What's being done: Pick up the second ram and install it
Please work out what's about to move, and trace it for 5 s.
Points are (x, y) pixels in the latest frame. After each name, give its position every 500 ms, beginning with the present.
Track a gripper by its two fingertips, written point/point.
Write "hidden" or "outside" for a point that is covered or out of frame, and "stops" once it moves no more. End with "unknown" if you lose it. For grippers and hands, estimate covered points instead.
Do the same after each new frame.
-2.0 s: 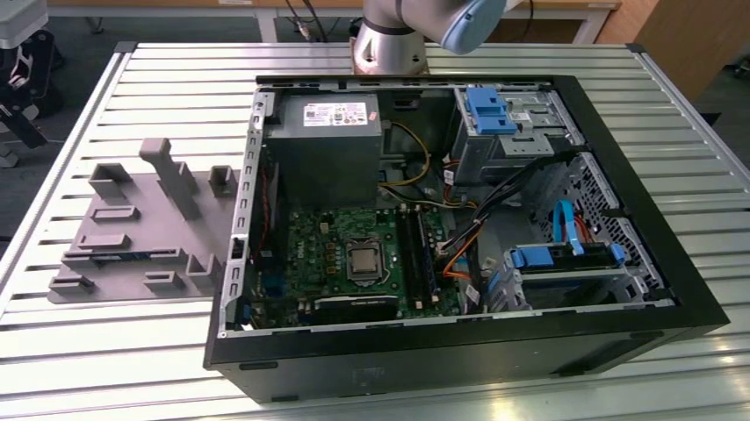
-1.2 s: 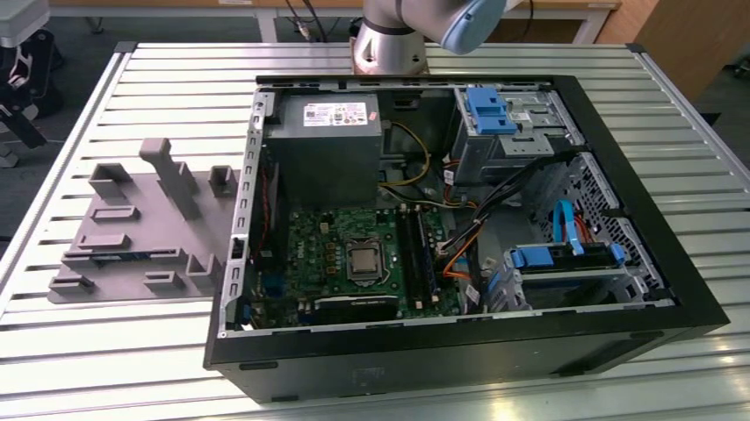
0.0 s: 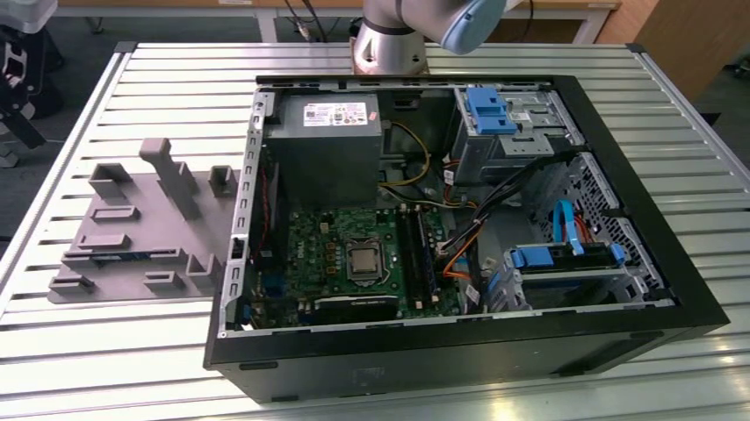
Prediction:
gripper: (36, 147)/(35, 148) (35, 148)/(34, 149) (35, 149)/(34, 150) (34, 150)/(34, 150) (34, 150)/(34, 150) (34, 150)/(33, 151) (33, 151)/(33, 151) (33, 151)/(32, 152) (32, 153)/(32, 153) (33, 154)/(33, 154) (40, 148)/(29, 164)

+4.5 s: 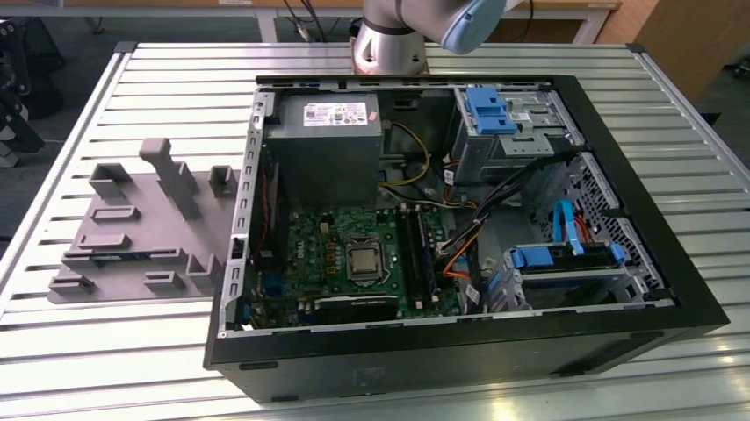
gripper: (33, 154)/(33, 154) (40, 148)/(29, 164) (49, 150)/(32, 174) (51, 152)/(34, 177) (52, 153)/(35, 178) (52, 153)/(35, 178) (55, 156)/(38, 181) (60, 162)/(44, 187) (64, 169)/(49, 194) (69, 176)/(54, 201) (70, 178)/(56, 203)

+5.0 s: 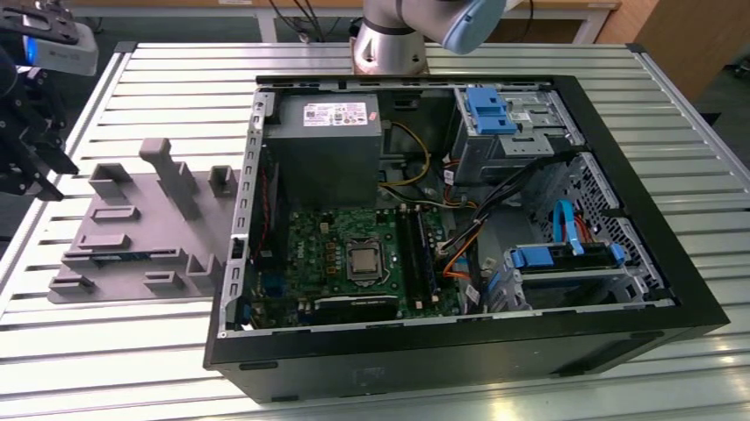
gripper: (70, 178)/(56, 203) (73, 186)/(59, 211) (75, 190)/(62, 215) (76, 190)/(62, 215) (76, 191)/(62, 215) (77, 192)/(64, 217) (82, 198)/(69, 223) (85, 205)/(73, 229) (85, 205)/(73, 229) (87, 206)/(74, 231) (91, 211)/(79, 235)

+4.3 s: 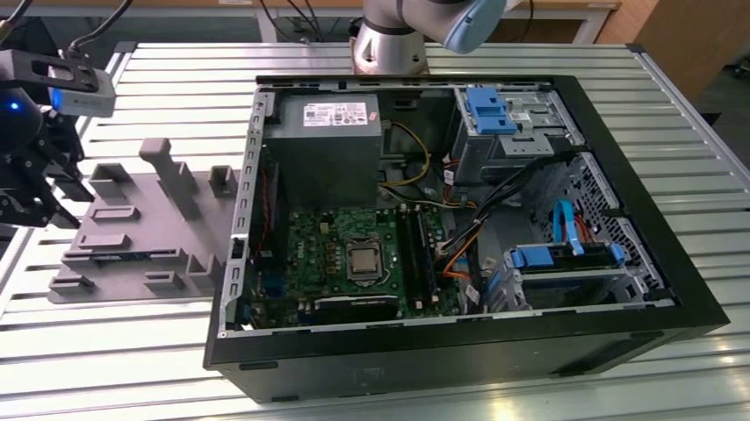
gripper: (86, 205)/(73, 230) (90, 209)/(77, 233) (94, 214)/(82, 238) (95, 215)/(84, 239) (96, 217)/(85, 241) (100, 221)/(90, 245) (104, 226)/(94, 249) stops

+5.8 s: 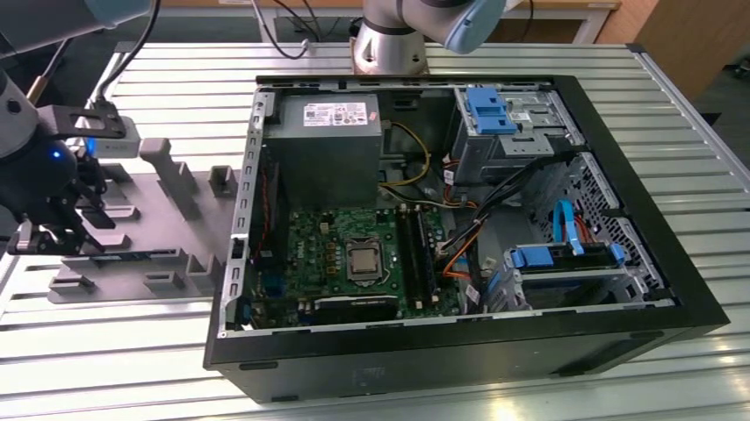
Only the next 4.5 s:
gripper: (108, 232)/(98, 255) (109, 232)/(99, 256) (112, 236)/(103, 259) (115, 240)/(106, 262) (119, 243)/(110, 266) (120, 244)/(112, 267) (120, 244)/(112, 267) (120, 245)/(112, 267) (121, 250)/(115, 266) (122, 252)/(116, 268)

